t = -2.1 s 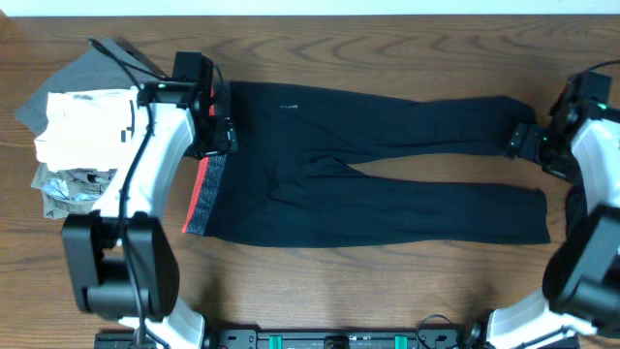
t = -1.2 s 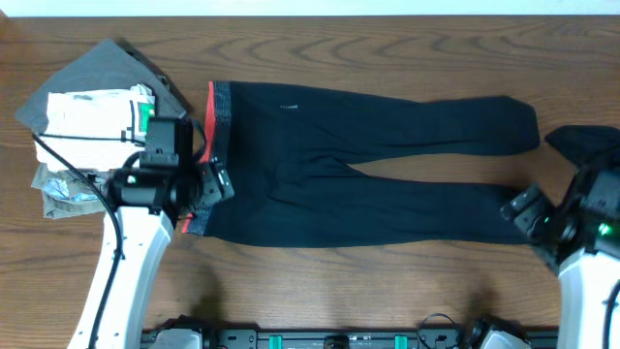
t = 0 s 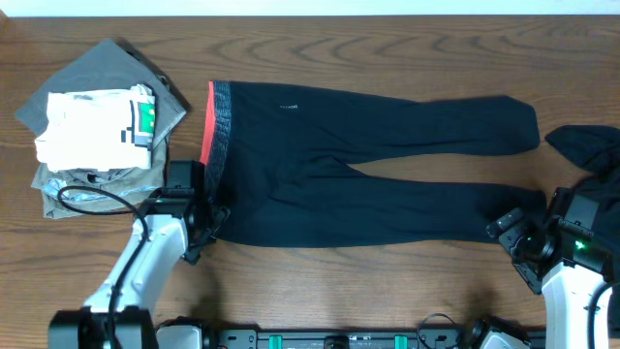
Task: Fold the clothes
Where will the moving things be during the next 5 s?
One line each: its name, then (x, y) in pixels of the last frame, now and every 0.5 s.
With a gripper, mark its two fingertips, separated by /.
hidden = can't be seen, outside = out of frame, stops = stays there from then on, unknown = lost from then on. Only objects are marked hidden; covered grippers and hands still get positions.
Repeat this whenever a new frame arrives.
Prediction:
dark leggings with red waistband: (341, 169) (341, 169) (341, 170) (341, 170) (342, 170) (339, 173) (333, 177) (335, 176) (343, 165) (343, 159) (341, 155)
robot's left gripper: (196, 247)/(217, 219) (208, 227)/(209, 225) (207, 221)/(208, 220) (207, 220)/(208, 219) (207, 220)/(208, 219) (206, 227)/(207, 226) (195, 217)/(196, 217) (182, 214)/(183, 214) (186, 171)/(187, 170) (188, 146)/(189, 145) (189, 141)/(190, 140)
robot's right gripper: (498, 227)/(529, 269) (498, 227)/(529, 269) (507, 226)/(536, 269) (524, 235)/(543, 270) (529, 234)/(539, 253) (532, 248)/(532, 248) (556, 247)/(556, 247) (568, 253)/(568, 253) (579, 215)/(579, 215) (554, 163)/(554, 163) (541, 141)/(541, 141)

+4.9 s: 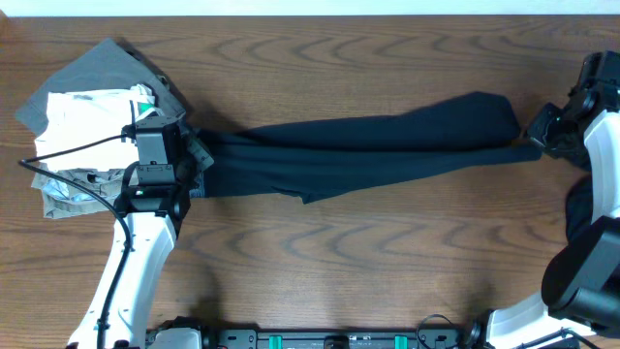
robot's left gripper: (189, 145)/(190, 144) (192, 139)/(193, 138) (191, 135)/(198, 131) (186, 142)/(201, 132) (185, 141)/(200, 131) (184, 101)/(202, 95) (191, 108)/(209, 104) (202, 112)/(217, 109) (212, 117)/(213, 117) (200, 127)/(201, 127) (190, 150)/(191, 149)
robot's right gripper: (541, 143)/(541, 143) (540, 134)/(540, 134) (532, 120)/(532, 120) (525, 125)/(525, 125) (525, 125)/(525, 125) (523, 128)/(523, 128) (523, 129)/(523, 129) (523, 131)/(523, 131) (523, 132)/(523, 132) (523, 129)/(523, 129) (535, 126)/(535, 126)

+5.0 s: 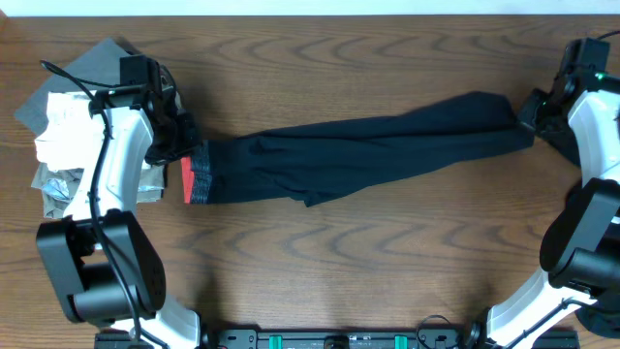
robot's left gripper: (190, 150)/(191, 149) (181, 148)/(182, 147) (176, 161)/(177, 161) (170, 174)/(171, 173) (169, 171)/(170, 170) (167, 162)/(168, 162) (170, 162)/(171, 161) (172, 168)/(173, 167) (175, 167)/(176, 166) (176, 164)/(177, 164) (176, 158)/(177, 158)
robot's right gripper: (535, 126)/(535, 126) (544, 118)/(544, 118) (561, 117)/(561, 117) (564, 128)/(564, 128) (565, 123)/(565, 123) (550, 124)/(550, 124) (544, 117)/(544, 117) (543, 113)/(543, 113) (534, 113)/(534, 113) (532, 108)/(533, 108) (530, 103)/(531, 104)

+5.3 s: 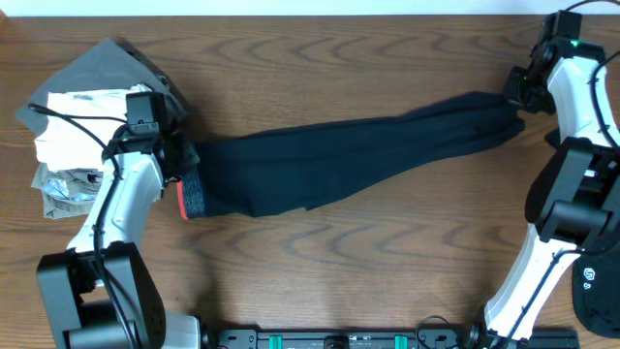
dark leggings with red waistband: (340, 159) (340, 159) (340, 159) (338, 161) (337, 161) (338, 160) (338, 160) (339, 160) (346, 160) (360, 161) (374, 162)
robot's left gripper: (177, 161)/(179, 161) (172, 165)/(183, 160) (177, 156)/(178, 155) (197, 205)/(198, 205) (200, 206)/(201, 205) (196, 191)/(198, 190) (197, 191)/(198, 190) (197, 191)/(199, 190) (196, 178)/(198, 177) stops
robot's right gripper: (517, 99)/(522, 101) (507, 98)/(525, 105) (499, 112)/(520, 119) (498, 116)/(518, 122) (498, 118)/(524, 127) (520, 121)/(547, 131) (500, 126)/(520, 135) (506, 129)/(506, 129) (561, 129)/(561, 129) (575, 122)/(575, 122) (453, 123)/(453, 123)

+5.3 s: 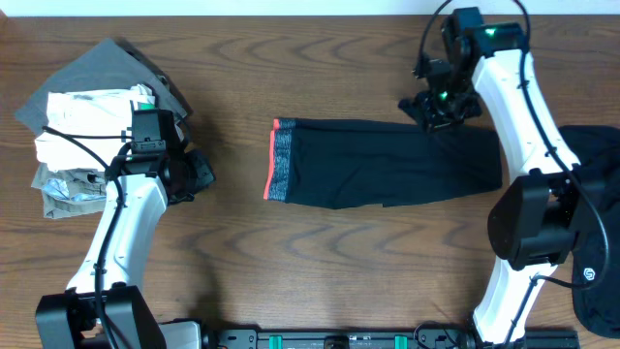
robot's left gripper: (200, 178)/(203, 177) (200, 178)/(203, 177) (200, 179)/(204, 176) (211, 171)/(243, 161) (255, 169)/(284, 162) (288, 174)/(305, 170) (288, 176)/(303, 172) (256, 204)/(281, 180) (304, 219)/(331, 195) (285, 196)/(318, 176) (296, 221)/(326, 194)
robot's right gripper: (426, 131)/(426, 131) (420, 150)/(420, 150) (411, 152)/(427, 148) stops

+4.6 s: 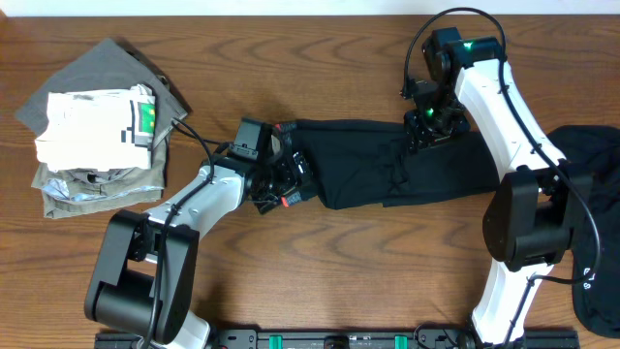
dark leggings with red waistband: (387, 163) (388, 163) (389, 163) (389, 163) (389, 163) (386, 163) (372, 163) (358, 163) (327, 162) (303, 160) (289, 158)
robot's left gripper: (286, 197)/(319, 177) (299, 212)/(329, 186) (299, 211)/(332, 188) (280, 191)/(311, 167) (263, 162)/(302, 154) (264, 153)/(303, 150) (289, 155)/(313, 155) (260, 152)/(272, 150) (233, 166)/(244, 163) (203, 132)/(216, 130) (200, 146)/(214, 144)
robot's right gripper: (411, 150)/(429, 146) (413, 151)/(431, 147) (413, 152)/(431, 148) (413, 152)/(431, 148) (414, 153)/(431, 149) (414, 153)/(431, 149) (414, 154)/(432, 150) (414, 154)/(432, 150) (418, 152)/(435, 148) (459, 139)/(478, 139) (460, 142)/(480, 143)

